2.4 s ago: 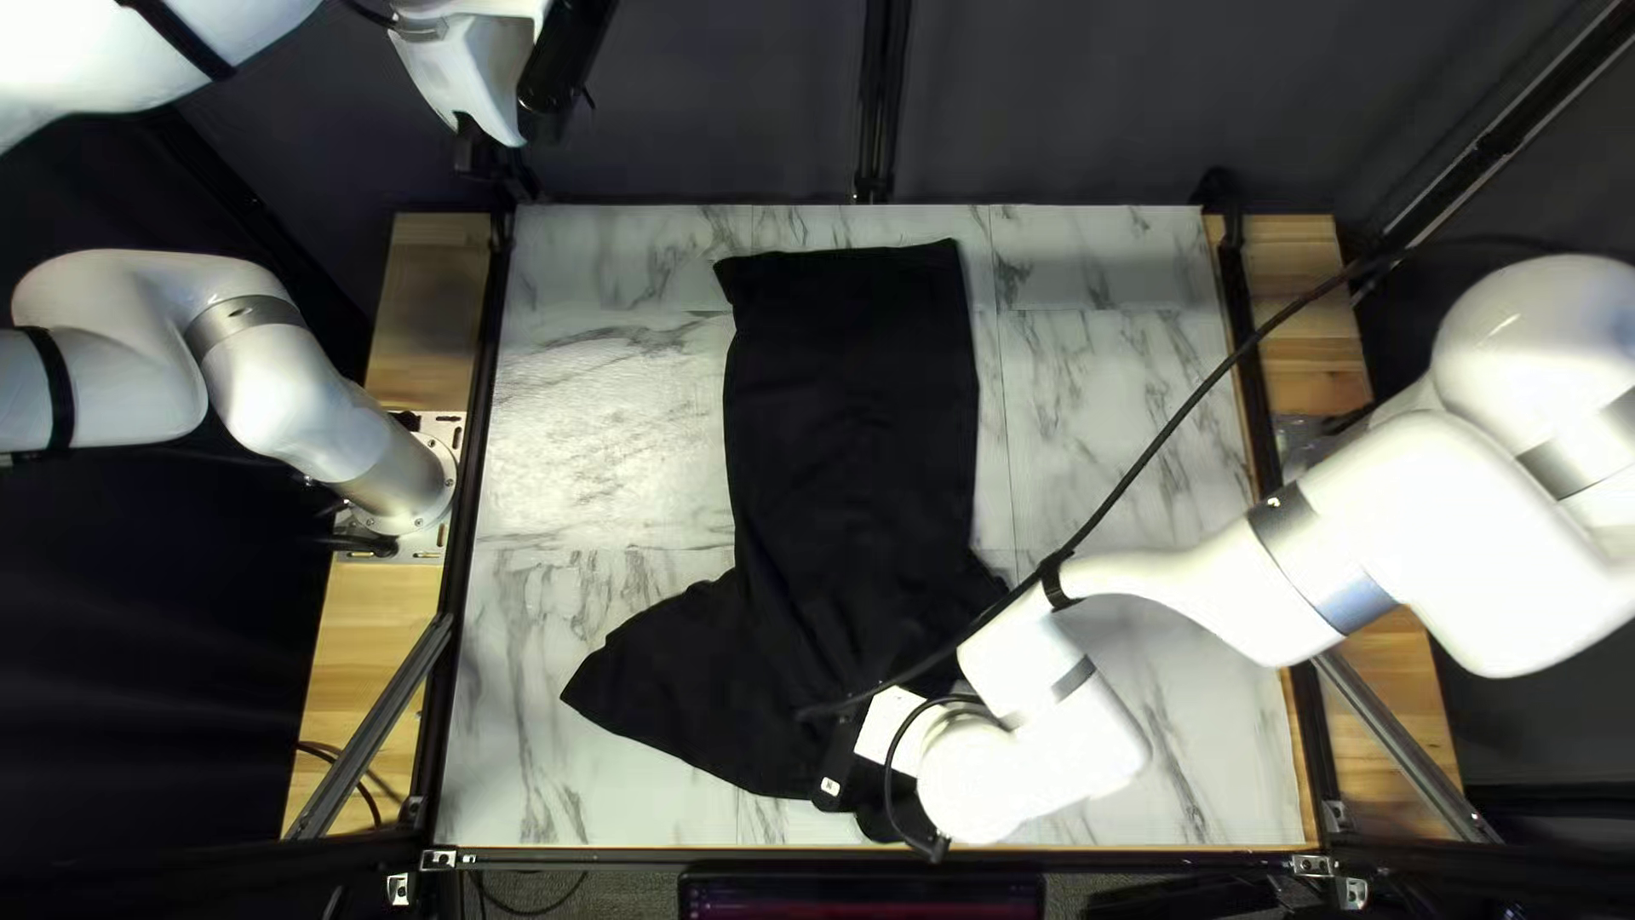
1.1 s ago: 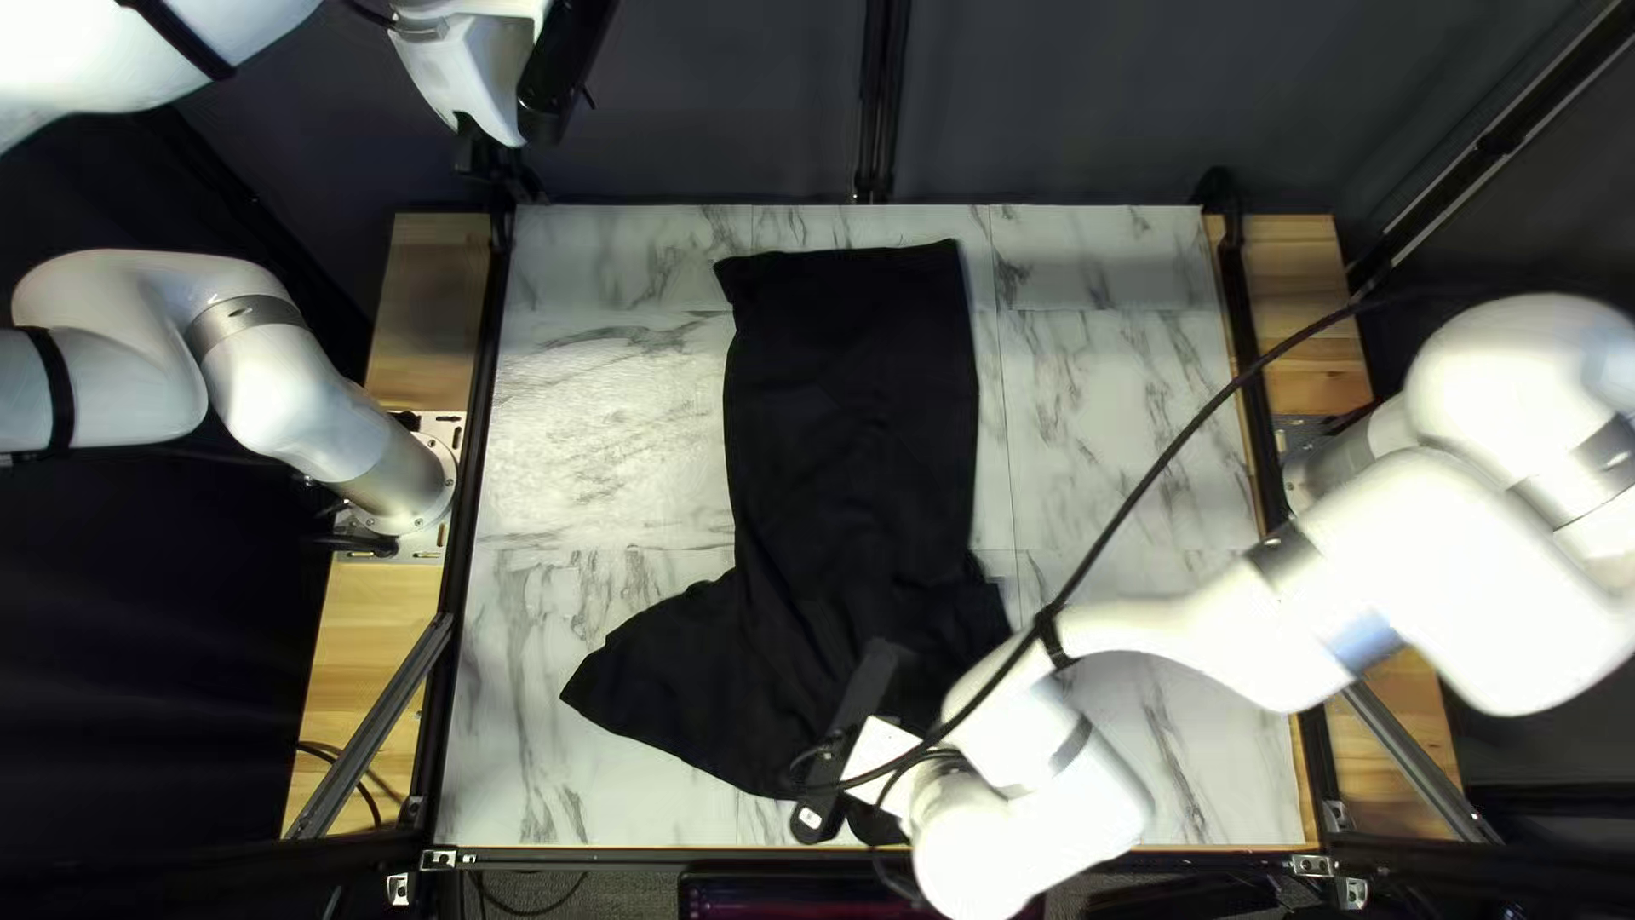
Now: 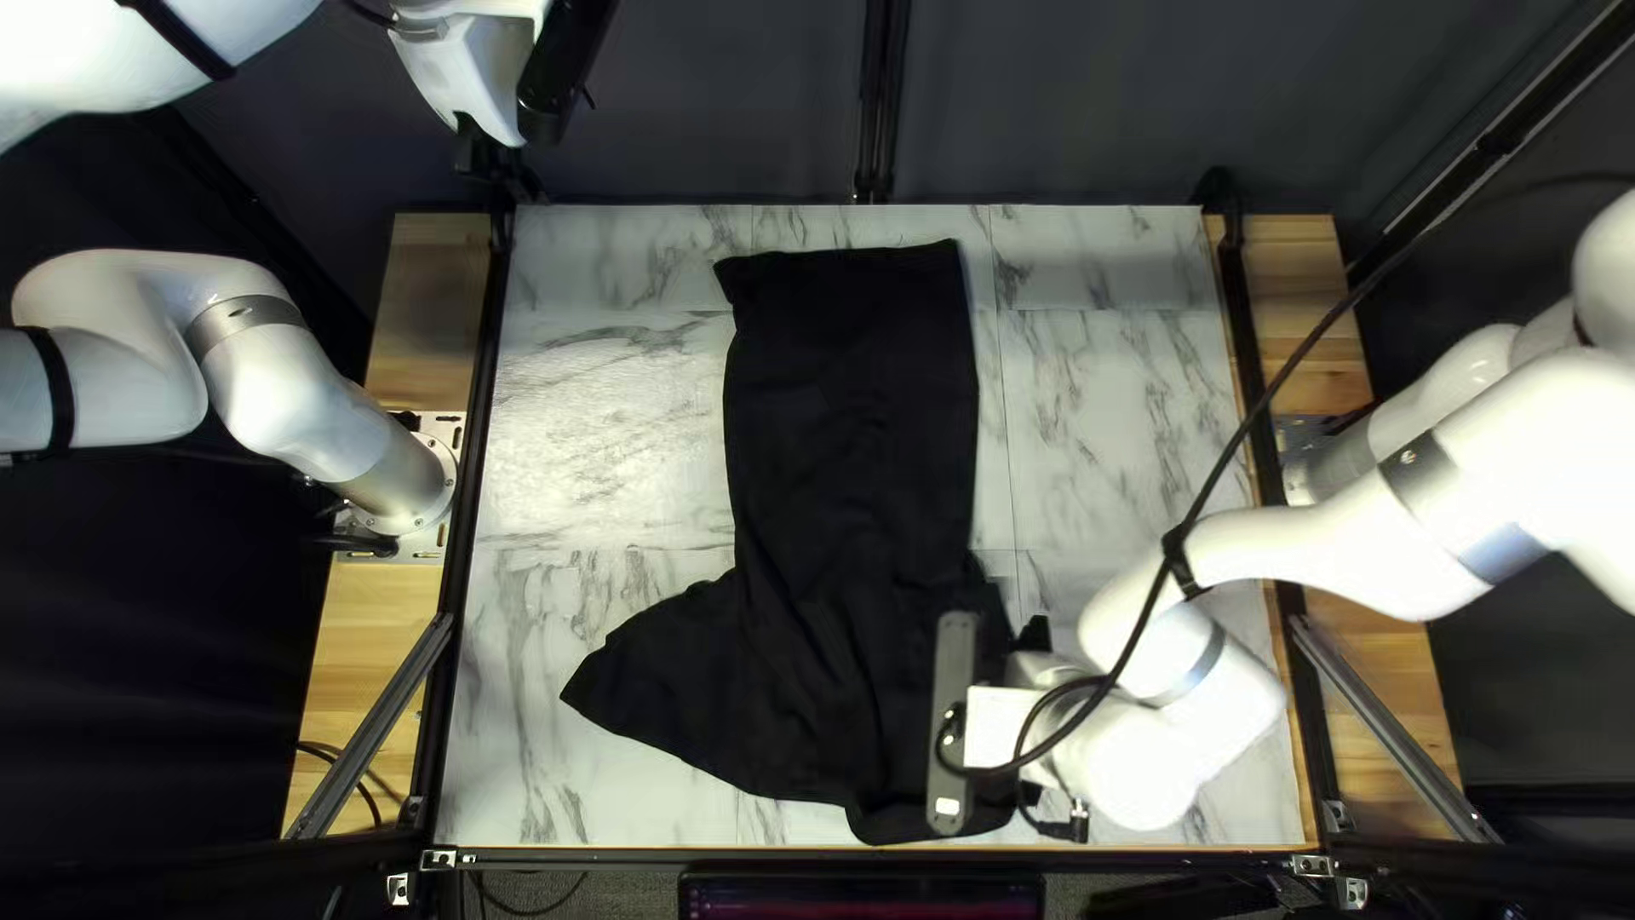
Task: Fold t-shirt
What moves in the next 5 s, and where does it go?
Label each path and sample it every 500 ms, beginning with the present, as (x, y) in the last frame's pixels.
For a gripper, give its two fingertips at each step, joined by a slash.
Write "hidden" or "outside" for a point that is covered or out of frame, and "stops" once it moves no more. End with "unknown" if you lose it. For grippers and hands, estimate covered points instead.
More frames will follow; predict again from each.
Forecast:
right gripper: (1035, 654)/(1030, 767) (996, 665)/(998, 767) (976, 675)/(984, 774) (962, 665)/(970, 762) (951, 668)/(958, 765) (962, 662)/(971, 758) (943, 653)/(954, 744) (956, 657)/(969, 745) (970, 662)/(984, 746) (976, 661)/(993, 743) (975, 654)/(996, 735)

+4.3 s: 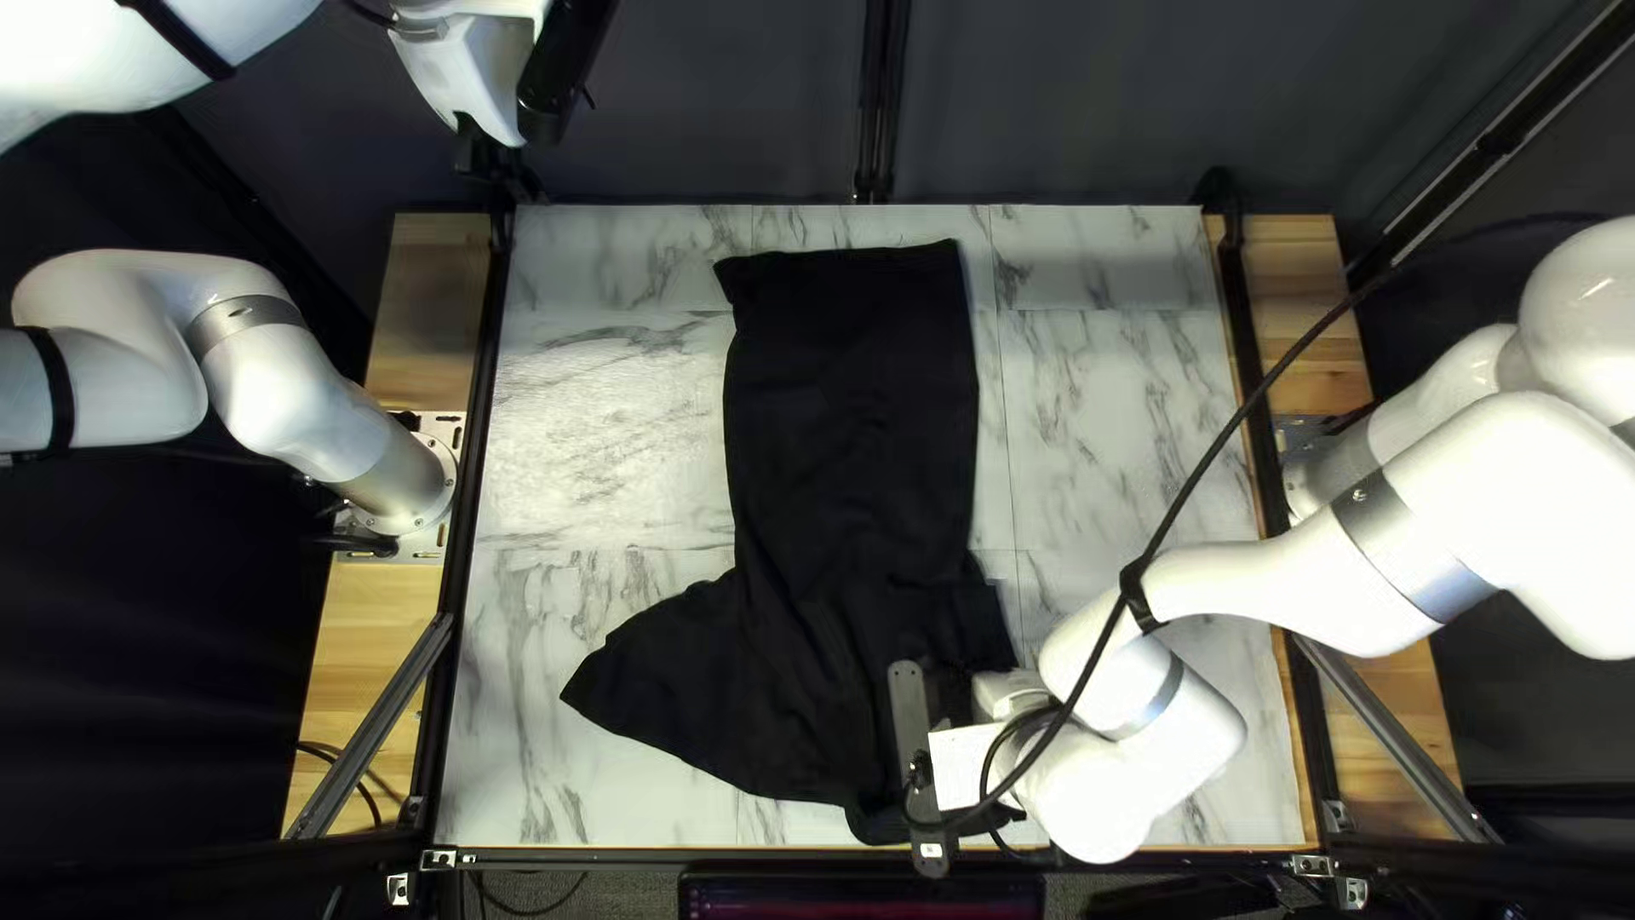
right gripper: (976, 664)/(991, 746) (976, 656)/(995, 738) (971, 654)/(996, 732) (958, 639)/(990, 716) (939, 618)/(976, 694) (915, 625)/(955, 700) (908, 642)/(948, 716) (909, 650)/(950, 724) (872, 650)/(913, 724) (889, 654)/(930, 728) (900, 640)/(941, 714)

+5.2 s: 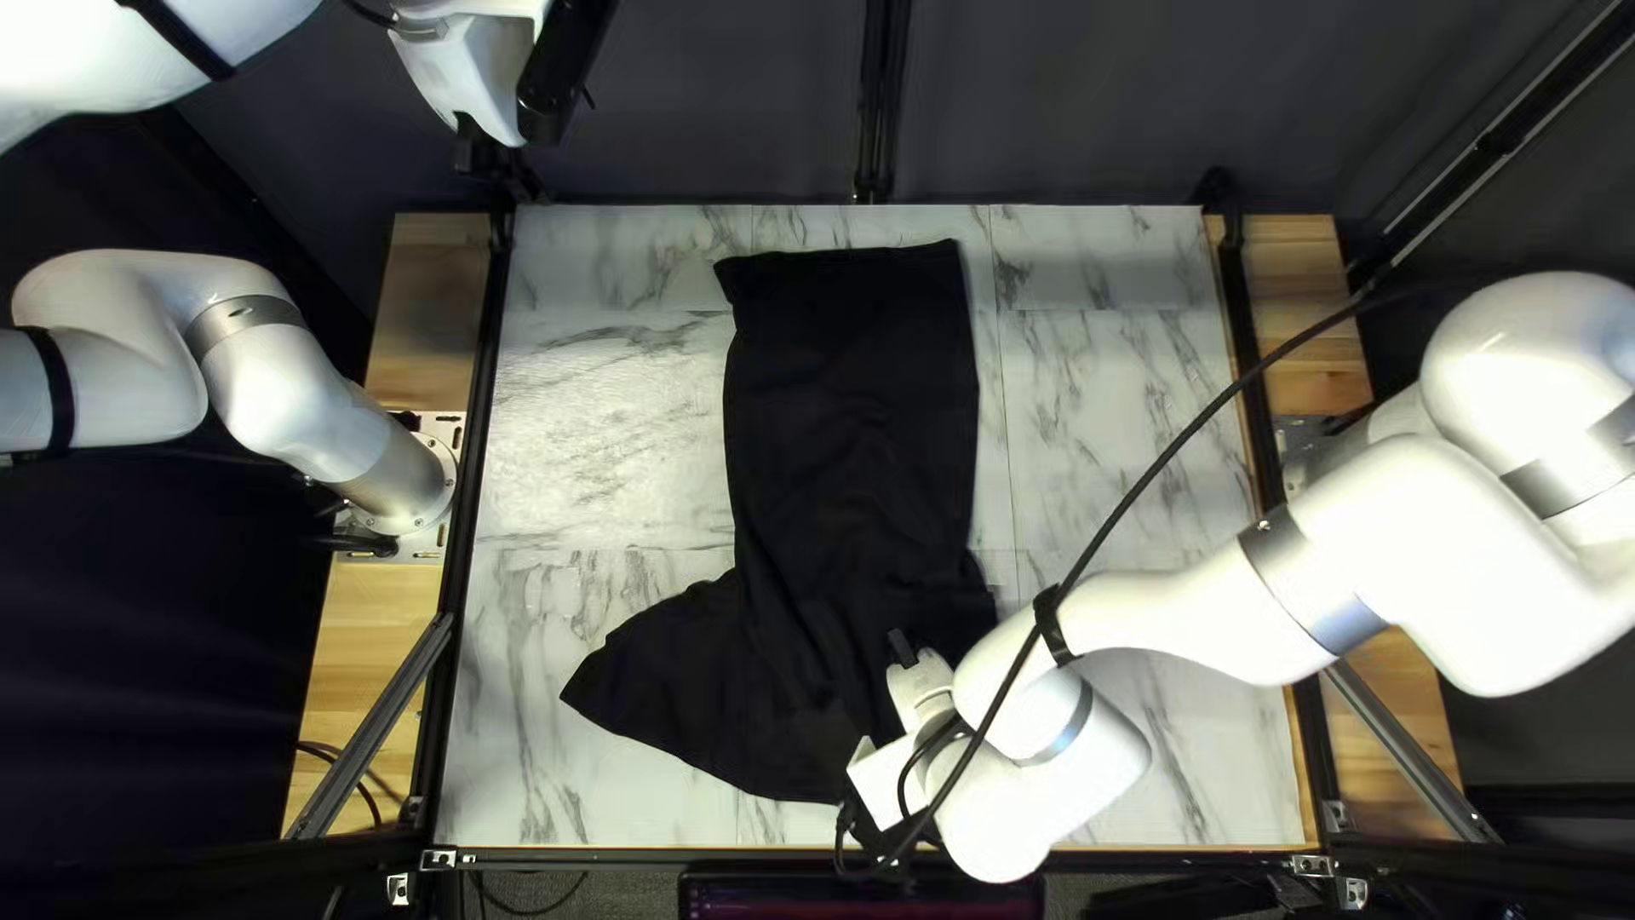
right gripper: (894, 631)/(935, 705) (877, 663)/(920, 737) (912, 639)/(955, 716) (934, 611)/(969, 693) (955, 584)/(983, 670) (957, 574)/(977, 658) (940, 560)/(955, 639) (929, 558)/(944, 637) (927, 568)/(942, 647) (925, 578)/(941, 657) (913, 587)/(928, 666)

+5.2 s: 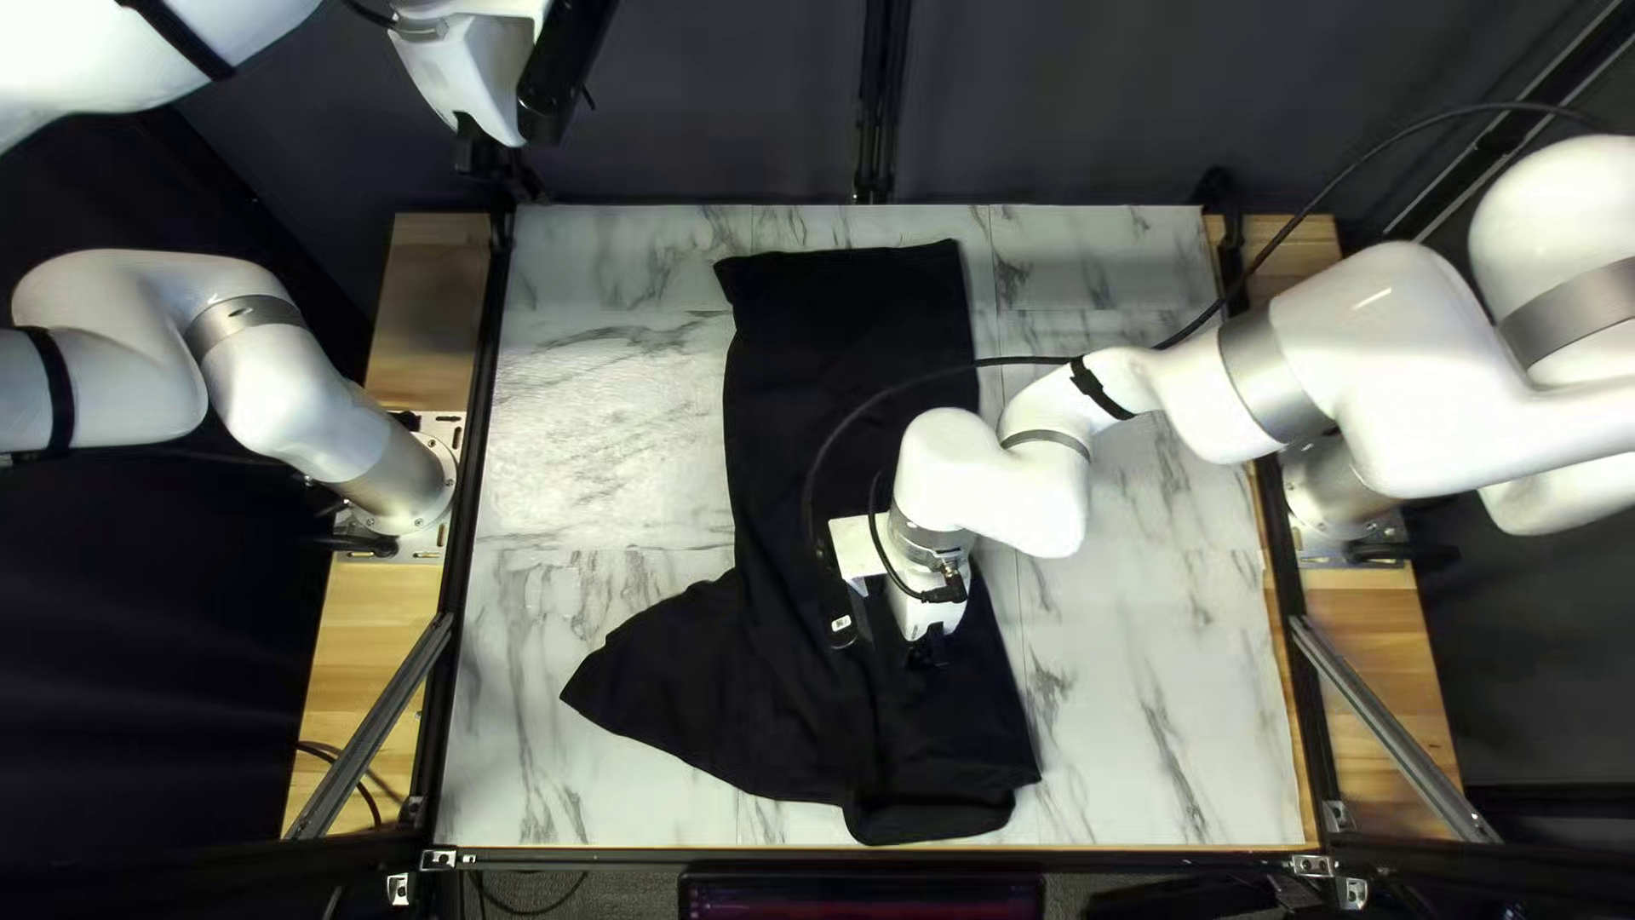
left gripper: (521, 202)/(534, 197) (521, 202)/(534, 197) (521, 202)/(534, 197) (521, 202)/(534, 197) (521, 202)/(534, 197) (521, 202)/(534, 197) (535, 220)/(549, 213) (574, 339)/(604, 301) (589, 543)/(630, 470) (576, 729)/(616, 642) (594, 751)/(622, 664)
right gripper: (907, 590)/(922, 670) (934, 583)/(951, 663) (1026, 578)/(1048, 670) (1190, 543)/(1219, 662) (1275, 500)/(1299, 622) (1361, 457)/(1379, 582) stops

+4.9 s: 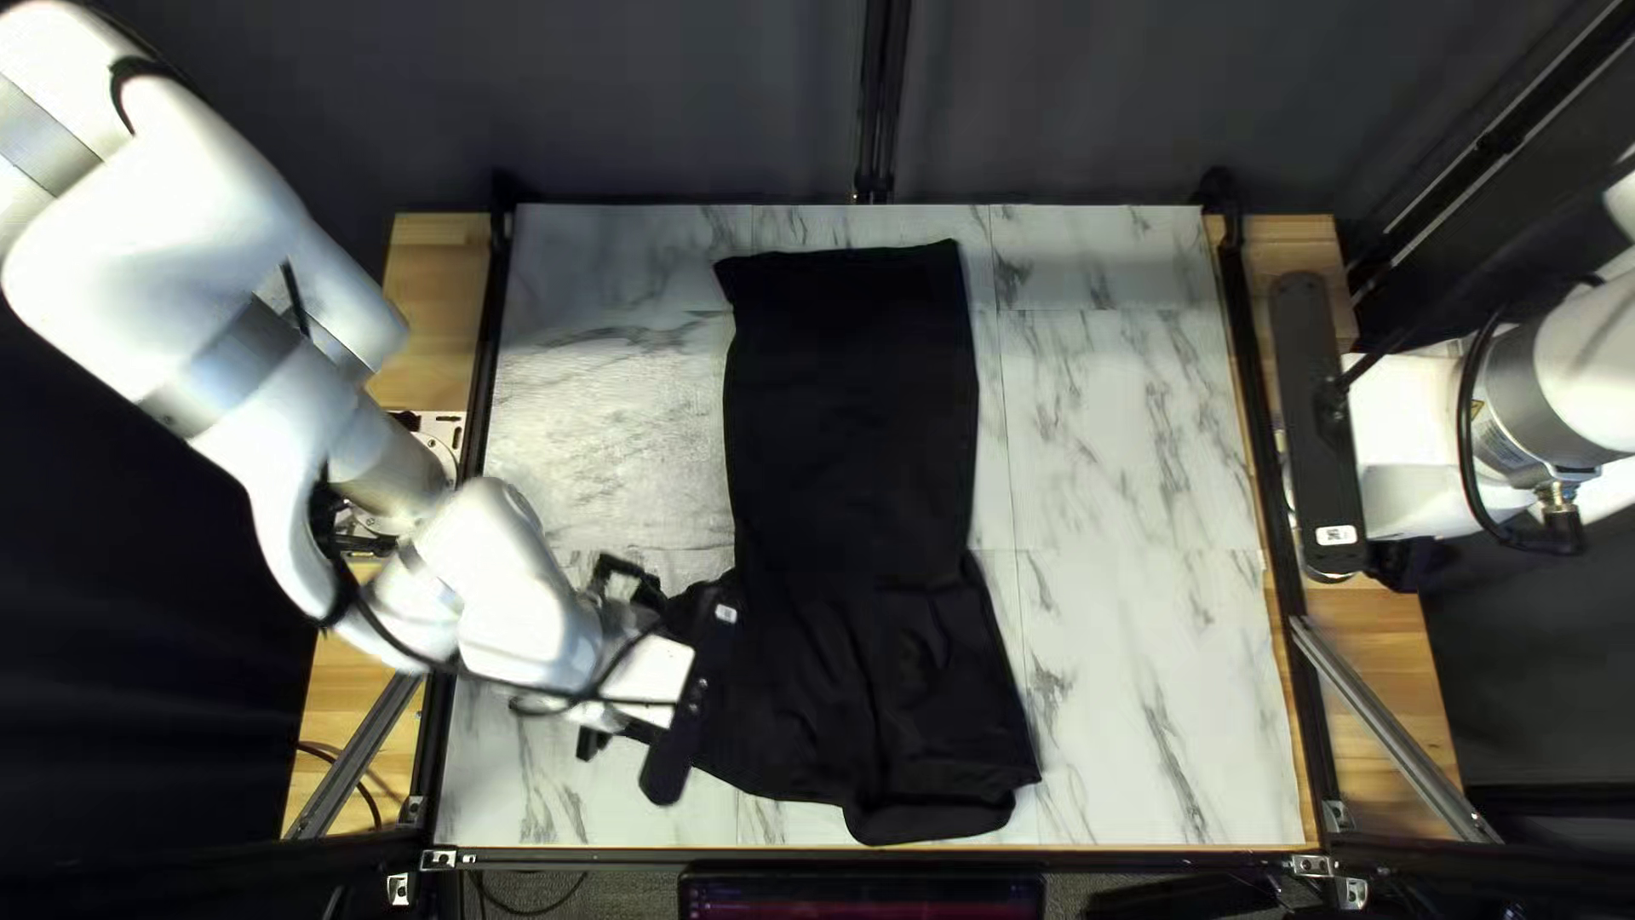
black t-shirt: (828, 565) (828, 565) (828, 565) (828, 565) (828, 564) (828, 563) (826, 562) (835, 560) (849, 555) (857, 551) (865, 546)
left gripper: (585, 751)/(616, 662) (639, 751)/(653, 674) (666, 721)/(672, 678) (670, 694)/(673, 681) (659, 690)/(661, 677) (636, 690)/(638, 677) (618, 686)/(621, 673) (673, 677)/(678, 664) (717, 666)/(722, 653) (774, 645)/(780, 633) (834, 622)/(841, 612)

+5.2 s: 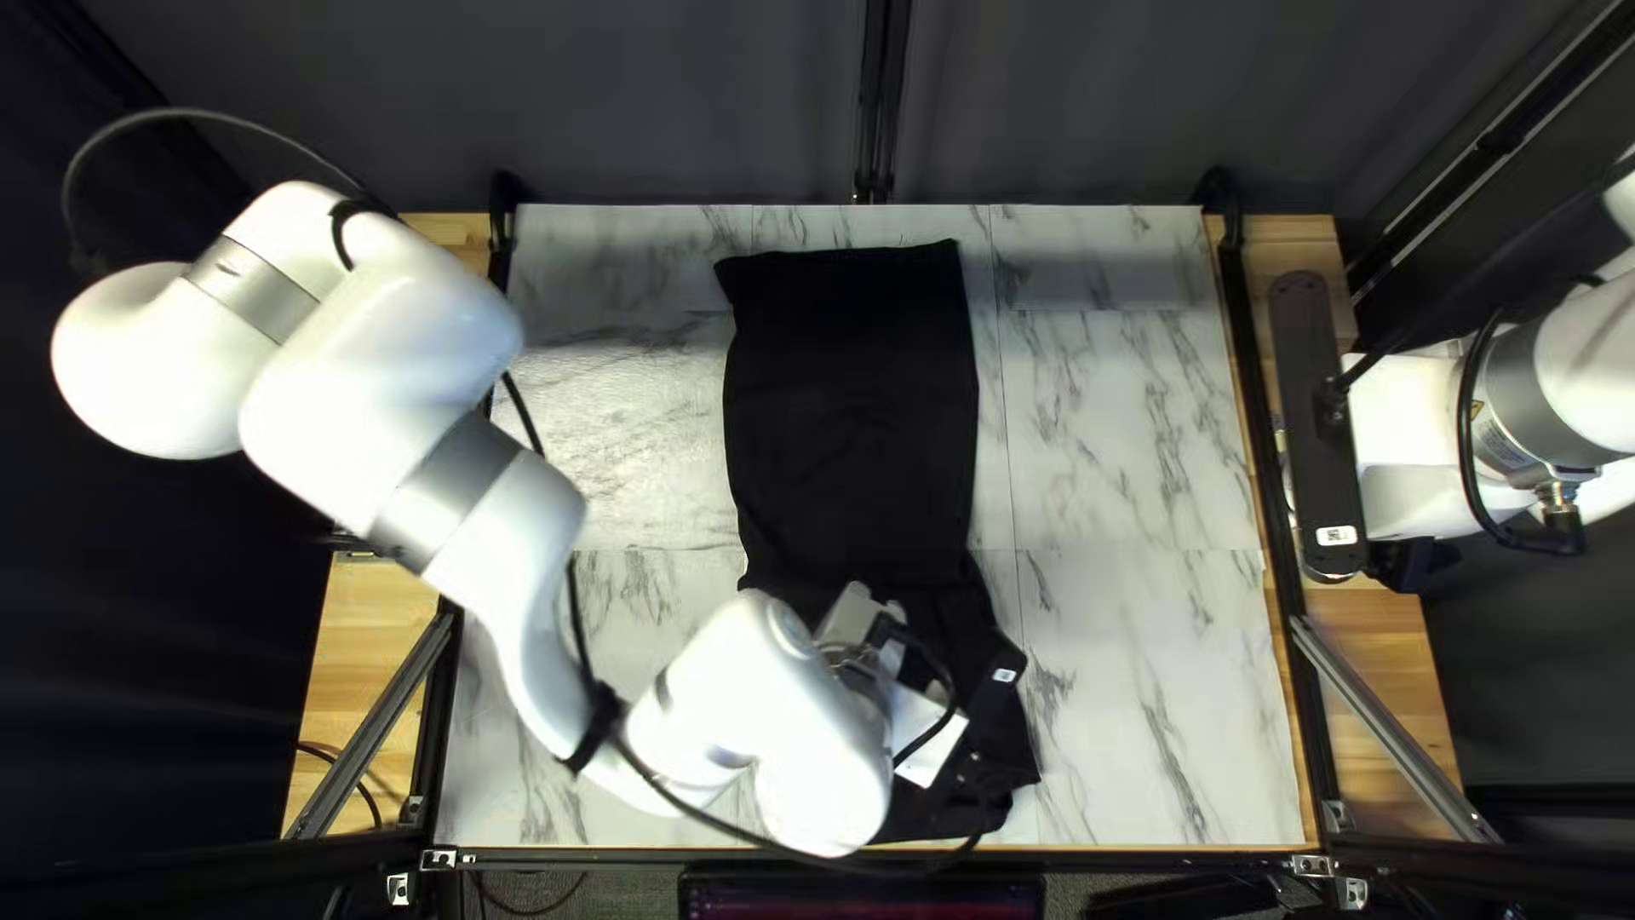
left gripper: (858, 613)/(866, 603) (795, 620)/(802, 609) (732, 626)/(738, 614) (697, 632)/(703, 619) (771, 639)/(776, 627) (830, 644)/(836, 633) (869, 639)/(877, 629) (903, 639)/(911, 629) (920, 656)/(943, 624) (850, 650)/(894, 583) (722, 534)/(778, 465)

